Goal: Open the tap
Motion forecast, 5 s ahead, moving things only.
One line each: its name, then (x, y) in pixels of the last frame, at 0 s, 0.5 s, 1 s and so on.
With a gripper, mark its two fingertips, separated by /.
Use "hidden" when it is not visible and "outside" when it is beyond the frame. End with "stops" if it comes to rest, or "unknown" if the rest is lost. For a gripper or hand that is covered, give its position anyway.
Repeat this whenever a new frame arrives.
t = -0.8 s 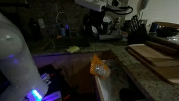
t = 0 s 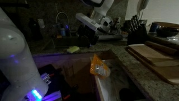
black robot gripper: (77, 40)/(89, 47) (72, 41)/(83, 45) (66, 41)/(78, 42) (63, 40)/(75, 39) (66, 36)/(75, 34) (68, 34)/(76, 30) (68, 31)/(76, 29) (67, 30)/(76, 29) (69, 31)/(78, 31) (71, 31)/(79, 31) (72, 31)/(79, 32)

